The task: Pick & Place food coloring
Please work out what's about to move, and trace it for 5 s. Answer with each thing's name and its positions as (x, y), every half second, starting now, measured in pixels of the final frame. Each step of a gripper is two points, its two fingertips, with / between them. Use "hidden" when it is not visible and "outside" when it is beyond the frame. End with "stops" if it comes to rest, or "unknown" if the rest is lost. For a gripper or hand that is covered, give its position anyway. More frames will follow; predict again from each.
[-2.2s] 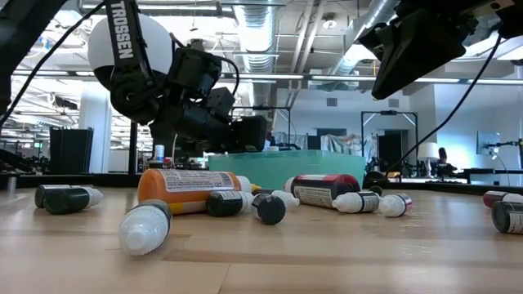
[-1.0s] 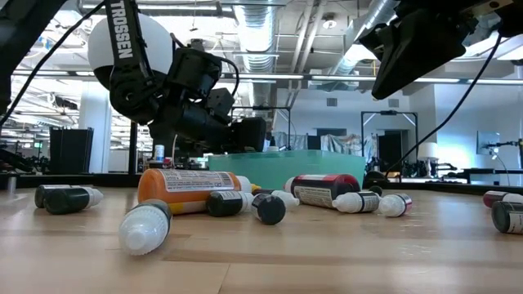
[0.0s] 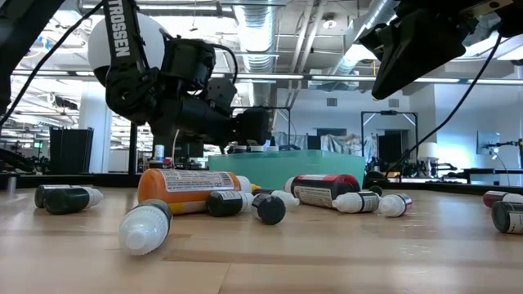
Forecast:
large bottle with pink nozzle: (319, 190) (319, 190) (319, 190) (319, 190) (319, 190) (319, 190) (317, 190) (319, 191) (333, 192) (346, 194) (382, 194)
small dark bottle with white cap: (357, 202) (357, 202) (357, 202) (357, 202) (357, 202) (357, 202) (357, 202) (363, 202) (394, 204) (425, 206) (451, 206)
small bottle with magenta label: (395, 205) (395, 205) (395, 205) (395, 205) (395, 205) (395, 205) (395, 205) (400, 205) (425, 207) (451, 208) (478, 210)
robot's left gripper: (240, 136)/(257, 136) (240, 127)/(257, 127) (238, 93)/(256, 93) (213, 31)/(233, 29) outside outside stops
robot's right gripper: (377, 98)/(377, 98) (377, 98)/(377, 98) (377, 98)/(377, 98) (348, 82)/(348, 82) (338, 86)/(336, 95) (318, 159)/(324, 167) (321, 171)/(329, 177) (321, 170)/(329, 175) (323, 190)/(329, 194) (383, 203)/(379, 203) (434, 183)/(418, 180)

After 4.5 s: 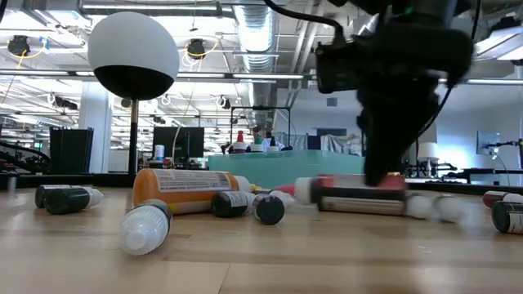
large bottle with pink nozzle: (346, 194) (382, 194) (410, 194) (410, 194) (410, 194) (416, 193) (430, 193) (444, 193) (449, 190) (439, 181) (429, 172)
small dark bottle with white cap: (425, 206) (451, 206) (472, 206) stops
small bottle with magenta label: (451, 208) (478, 210) (499, 211) stops
robot's right gripper: (383, 203)/(379, 203) (434, 183)/(418, 180) (476, 179)/(450, 177) (431, 149)/(409, 150) (375, 149)/(359, 151) (384, 200)/(368, 196) (401, 200)/(384, 196) (423, 199)/(402, 196) (420, 198)/(404, 197) (420, 198)/(404, 197) (399, 170)/(384, 170)

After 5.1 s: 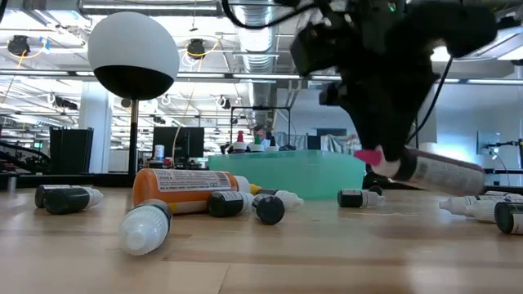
large bottle with pink nozzle: (427, 171) (405, 137) (374, 125) (341, 118) (321, 130) (319, 170) (318, 194) (319, 194) (320, 194) (316, 194) (315, 192)
small bottle with green label: (231, 203) (231, 203) (231, 203) (231, 203) (225, 204) (208, 205) (197, 206) (194, 206) stops
robot's right gripper: (391, 161)/(377, 163) (372, 118)/(358, 123) (351, 61)/(340, 67) (342, 14)/(336, 19) (329, 34)/(327, 35) (336, 50)/(331, 52) (364, 131)/(345, 130) (348, 138)/(305, 130) (345, 174)/(301, 161) (335, 180)/(293, 166) (337, 194)/(295, 180)

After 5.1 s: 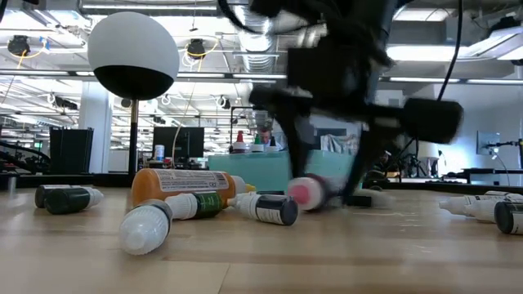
large bottle with pink nozzle: (315, 192) (333, 193) (369, 189) (379, 193) (387, 196) (387, 196) (387, 196) (392, 195) (399, 194) stops
small bottle with teal label: (366, 198) (422, 200) (427, 199) hidden hidden hidden hidden (426, 201) (439, 199) stops
robot's right gripper: (341, 207)/(299, 193) (351, 209)/(317, 197) (379, 197)/(350, 193) (394, 196)/(365, 195) (394, 196)/(354, 195) (365, 194)/(321, 192) (369, 212)/(328, 207) (377, 211)/(356, 208) (388, 212)/(355, 207) (382, 213)/(344, 208) (380, 211)/(356, 208)

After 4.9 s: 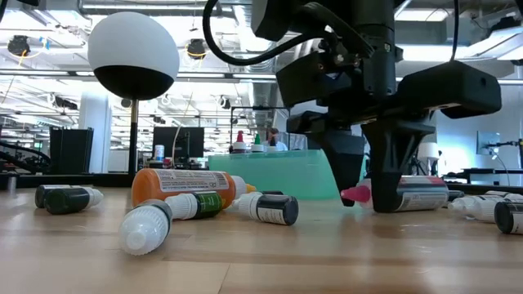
large bottle with pink nozzle: (399, 194) (400, 194) (397, 194) (397, 194) (398, 194) (398, 194) (398, 194) (365, 125) (334, 51) (350, 2) hidden
robot's right gripper: (378, 212)/(351, 207) (386, 211)/(359, 207) (381, 210)/(361, 206) (381, 210)/(361, 206) (381, 210)/(361, 206) (382, 210)/(360, 206) (380, 209)/(360, 206) (335, 144)/(317, 146) (308, 32)/(293, 44) outside outside

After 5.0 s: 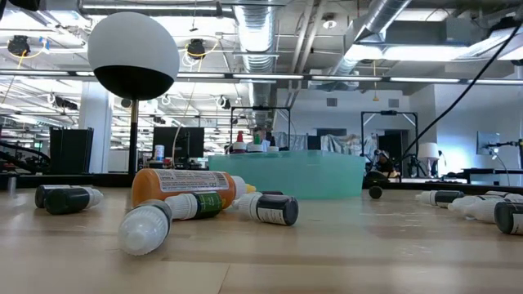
large bottle with pink nozzle: hidden hidden (417, 2) (387, 27) (351, 65) (314, 103) (300, 127) (289, 147) (290, 149) stops
robot's right gripper: outside outside outside (383, 2)/(383, 9) (342, 38)/(345, 44) (308, 81)/(313, 86) (279, 108)/(285, 111) (279, 123)/(286, 125) (282, 129)/(289, 131) stops

